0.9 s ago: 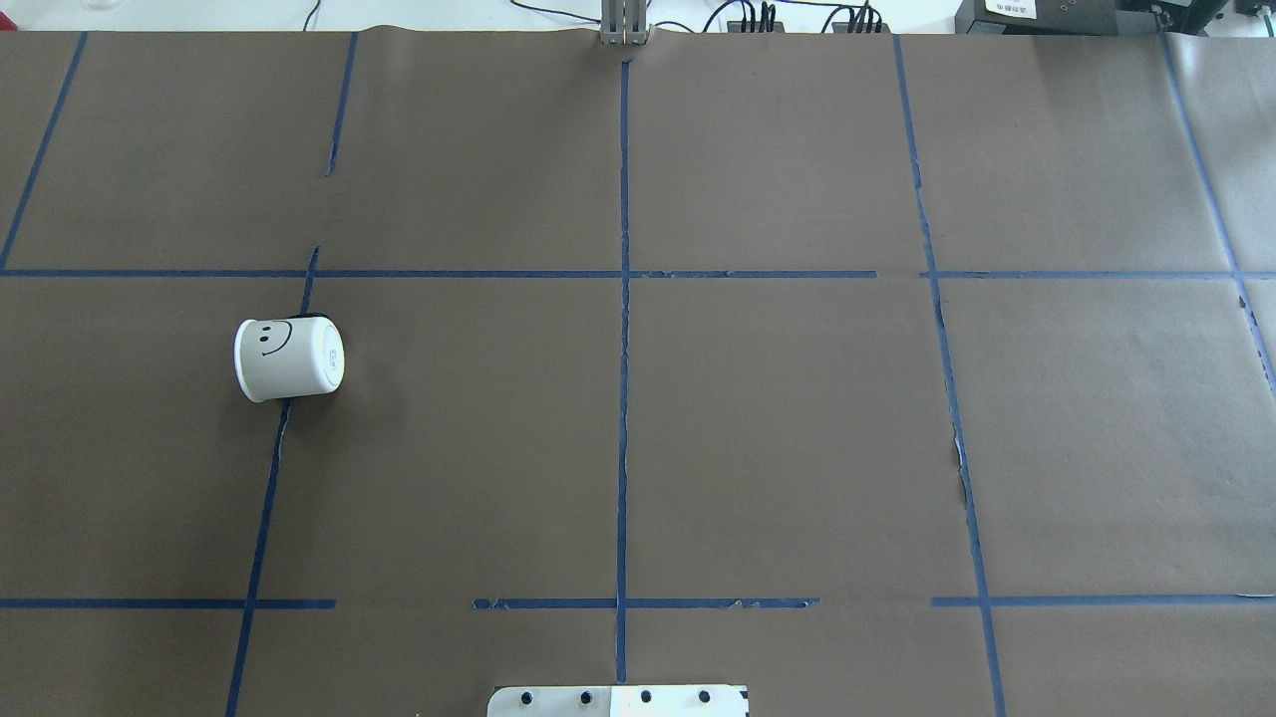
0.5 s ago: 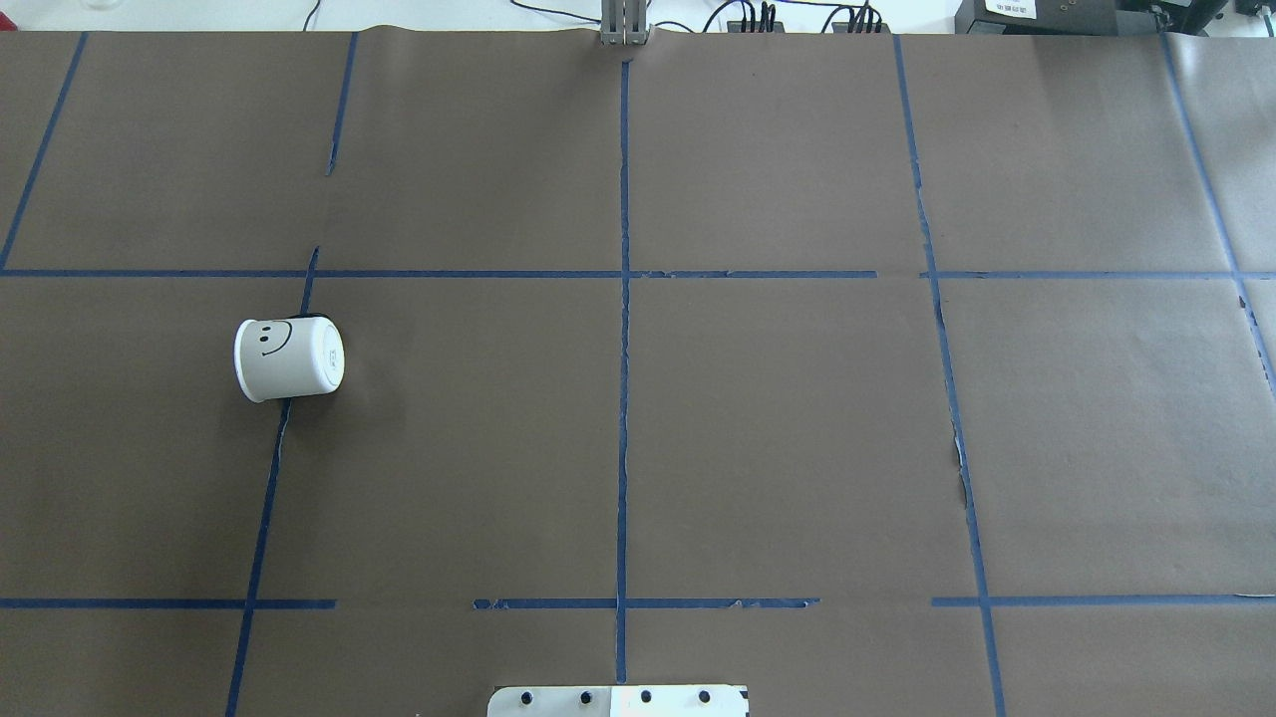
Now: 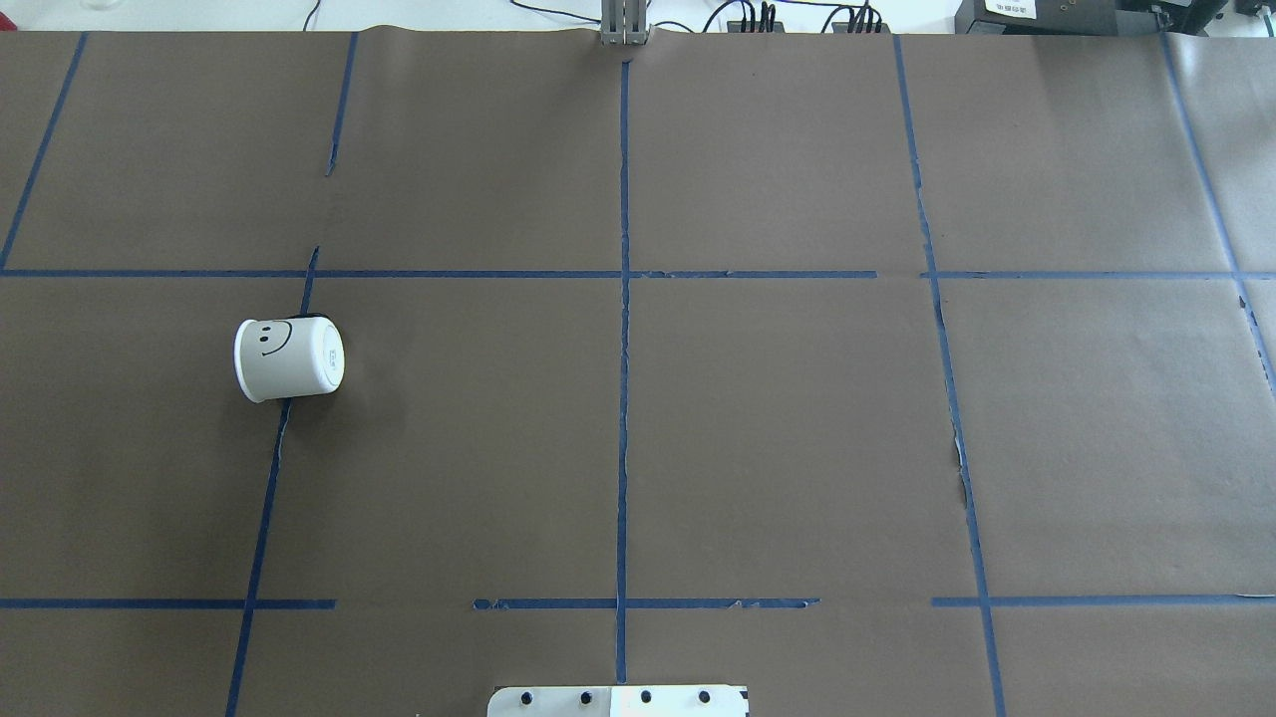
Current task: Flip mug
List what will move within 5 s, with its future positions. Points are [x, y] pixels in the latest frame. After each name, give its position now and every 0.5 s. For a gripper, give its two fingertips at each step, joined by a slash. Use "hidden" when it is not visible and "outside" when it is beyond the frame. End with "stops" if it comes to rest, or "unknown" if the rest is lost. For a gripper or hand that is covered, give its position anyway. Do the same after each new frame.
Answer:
white smiley mug: [289, 358] [289, 358] [289, 358] [289, 358] [289, 358] [308, 358] [341, 338] [415, 289] [510, 288] [581, 339] [600, 365]
robot's left gripper: outside outside [52, 326]/[115, 326] [168, 358]/[210, 338] [236, 352]/[262, 329] [306, 354]/[316, 342] [356, 317]/[357, 315] [441, 268]/[443, 266] [555, 264]/[558, 262] [626, 339]/[629, 337] [628, 364]/[637, 360]

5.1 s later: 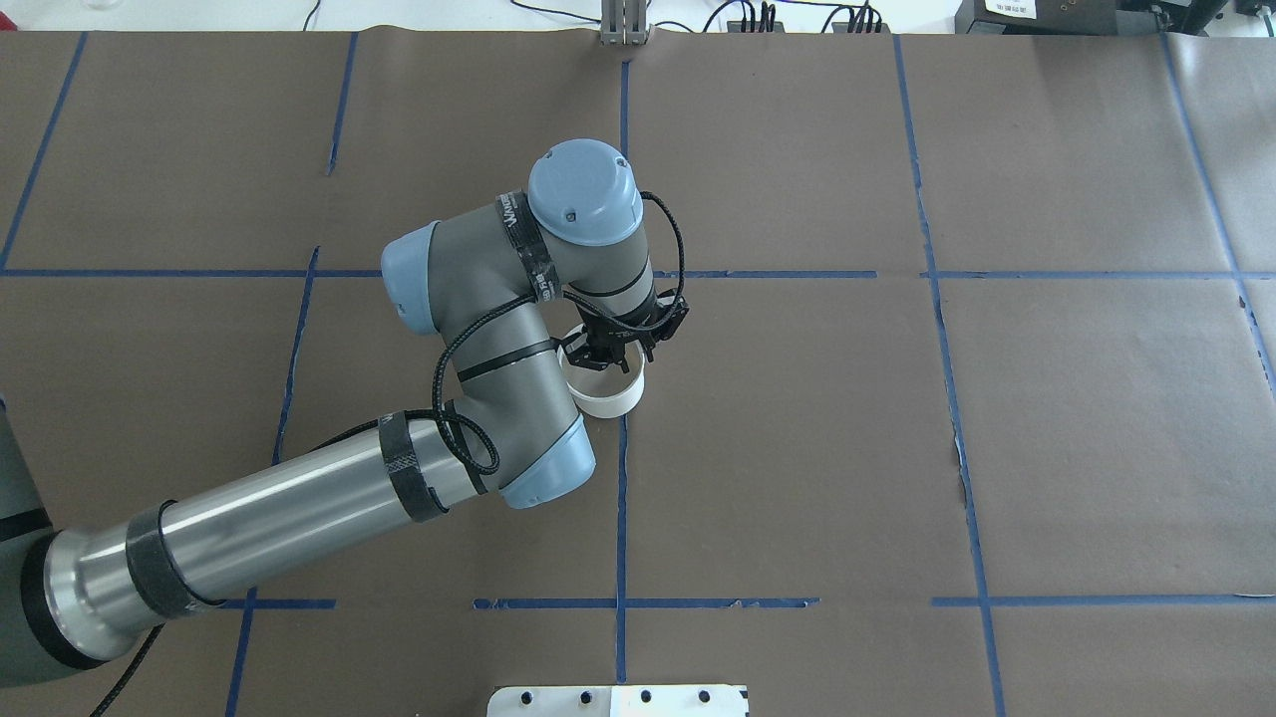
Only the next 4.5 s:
robot's left gripper: [626, 366]/[641, 359] [548, 361]/[619, 340] [320, 259]/[398, 262] outside/[17, 221] outside outside outside outside stops

